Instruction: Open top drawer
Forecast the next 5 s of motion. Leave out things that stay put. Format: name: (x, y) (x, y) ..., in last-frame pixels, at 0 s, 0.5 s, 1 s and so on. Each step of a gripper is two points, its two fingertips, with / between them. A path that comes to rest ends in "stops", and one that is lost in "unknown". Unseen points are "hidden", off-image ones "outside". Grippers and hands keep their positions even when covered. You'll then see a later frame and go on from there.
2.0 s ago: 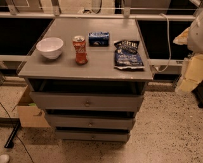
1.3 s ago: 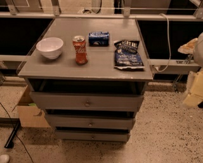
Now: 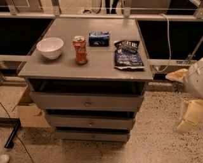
white gripper with yellow fingers: (166, 77)/(176, 131) (163, 79)/(172, 132) (154, 84)/(163, 138) (143, 90)/(153, 143) (137, 93)/(147, 145) (133, 95)/(142, 146) (129, 96)/(136, 144) (125, 95)/(129, 139) (121, 94)/(124, 137) (116, 93)/(118, 134) (113, 92)/(115, 132)

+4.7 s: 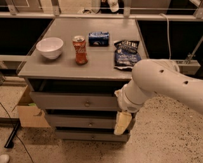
white gripper with yellow fingers: (115, 93)/(116, 133) (113, 92)/(114, 131) (111, 91)/(111, 128) (110, 90)/(109, 125) (111, 90)/(110, 124) (113, 92)/(111, 126) (114, 93)/(111, 123) (115, 93)/(111, 117) (115, 93)/(112, 111) stops

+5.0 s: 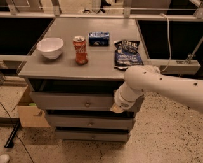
gray drawer with knob: (87, 95) (87, 96) (87, 97) (87, 98) (86, 100) (86, 103) stops
white gripper with yellow fingers: (115, 93)/(112, 110) (115, 94)/(112, 110) (115, 95)/(112, 108) (114, 96)/(112, 107) (114, 98)/(113, 107) (112, 104)/(111, 108) (111, 113)/(112, 117) (113, 121)/(114, 125) (117, 123)/(118, 126) (118, 114)/(119, 134) (120, 105)/(120, 142)

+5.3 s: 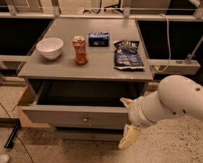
gray drawer with knob: (86, 104) (86, 104) (86, 104) (86, 104) (86, 104) (86, 104) (86, 104) (85, 108) (85, 109) stops
white gripper with yellow fingers: (121, 99)/(120, 147) (115, 97)/(115, 141) (114, 97)/(113, 138) (114, 100)/(113, 139) (114, 102)/(114, 140) (113, 104)/(112, 135) (112, 107)/(111, 127) (112, 113)/(111, 127) (112, 115)/(112, 127) (113, 116)/(113, 128) (113, 116)/(113, 128)

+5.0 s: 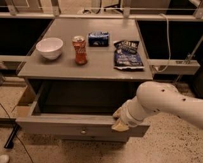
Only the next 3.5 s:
white gripper with yellow fingers: (113, 116)/(113, 128) (115, 117)/(114, 129) (116, 117)/(115, 130) (116, 119)/(115, 131) (116, 120)/(115, 131) (116, 120)/(115, 132) (116, 120)/(115, 132) (116, 122)/(115, 134)

